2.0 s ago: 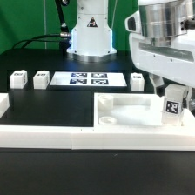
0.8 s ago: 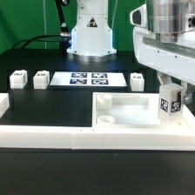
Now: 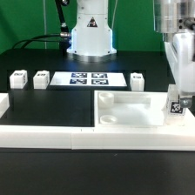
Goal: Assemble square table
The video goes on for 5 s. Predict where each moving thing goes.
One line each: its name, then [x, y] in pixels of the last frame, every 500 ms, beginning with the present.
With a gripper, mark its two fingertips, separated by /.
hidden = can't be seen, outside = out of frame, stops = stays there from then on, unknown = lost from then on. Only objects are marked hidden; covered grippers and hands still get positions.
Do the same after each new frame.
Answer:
gripper: [184, 98]/[185, 105] [184, 99]/[183, 105] [185, 97]/[184, 108] [185, 94]/[185, 108] [190, 82]/outside [182, 68]/outside [177, 69]/outside [163, 78]/outside [158, 80]/[193, 80] [140, 90]/[168, 90] [134, 85]/[162, 85]

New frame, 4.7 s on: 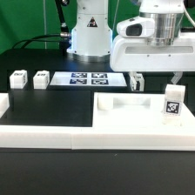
white table leg: [137, 82] [137, 82] [137, 82] [137, 82] [137, 82] [137, 82] [134, 78] [127, 59] [126, 56] [132, 51] [129, 52]
gripper: [140, 90]/[168, 90] [128, 78]/[155, 79] [124, 76]/[150, 77] [128, 79]/[152, 81] [128, 80]/[148, 82] [132, 80]/[142, 82] [131, 80]/[142, 82] [120, 55]/[132, 56] [119, 57]/[131, 57] [124, 50]/[138, 50] [123, 52]/[137, 53]

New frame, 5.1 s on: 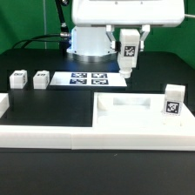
white table leg: [128, 52] [126, 53] [122, 57] [114, 76] [118, 90] [114, 94] [111, 97] [112, 101] [110, 102] [107, 102] [107, 102]
white square tabletop: [140, 111] [140, 111] [140, 111] [140, 111] [140, 111] [140, 111] [141, 110] [139, 110] [136, 110] stops
gripper: [120, 51]/[135, 51] [115, 50]/[132, 51] [104, 57]/[121, 58] [105, 74]/[122, 74] [107, 90]/[124, 90] [103, 92]/[119, 93] [101, 95]/[117, 95] [101, 102]/[117, 102] [100, 102]/[117, 103] [90, 102]/[126, 103] [90, 102]/[126, 103]

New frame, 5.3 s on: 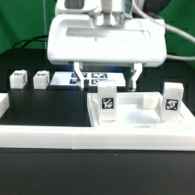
white table leg: [172, 103] [172, 103] [172, 103] [172, 103] [172, 103] [172, 103] [175, 105] stops
white square tabletop: [136, 110] [136, 110] [136, 110] [136, 110] [136, 110] [136, 110] [141, 111] stops
gripper: [88, 89]/[126, 90] [82, 85]/[122, 84] [83, 87]/[124, 85] [88, 93]/[127, 92] [91, 97]/[128, 95] [100, 97]/[118, 96] [99, 97]/[113, 99] [106, 95]/[114, 100] [108, 95]/[109, 101] [103, 94]/[121, 102] [96, 96]/[129, 99]

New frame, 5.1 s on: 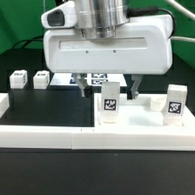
gripper: [90, 97]/[127, 98] [95, 101]/[125, 99] [103, 100]/[118, 101] [106, 99]/[114, 104] [108, 99]/[112, 105] [95, 102]/[124, 107] [91, 100]/[130, 99] [102, 98]/[126, 97] [101, 97]/[118, 99] [102, 97]/[110, 102] [106, 96]/[106, 103]

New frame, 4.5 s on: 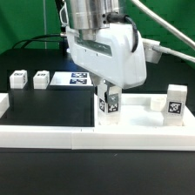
white table leg: [110, 104] [109, 104] [109, 105] [109, 105] [109, 105] [110, 105] [110, 105] [109, 105] [108, 105] [107, 105] [106, 105]
gripper: [102, 97]/[110, 102] [106, 96]/[106, 103] [106, 94]/[106, 105] [100, 93]/[126, 101] [93, 100]/[130, 102] [101, 101]/[121, 103] [106, 100]/[115, 105] [114, 100]/[113, 107] [114, 100]/[108, 107] [110, 96]/[109, 109] [113, 92]/[119, 105]

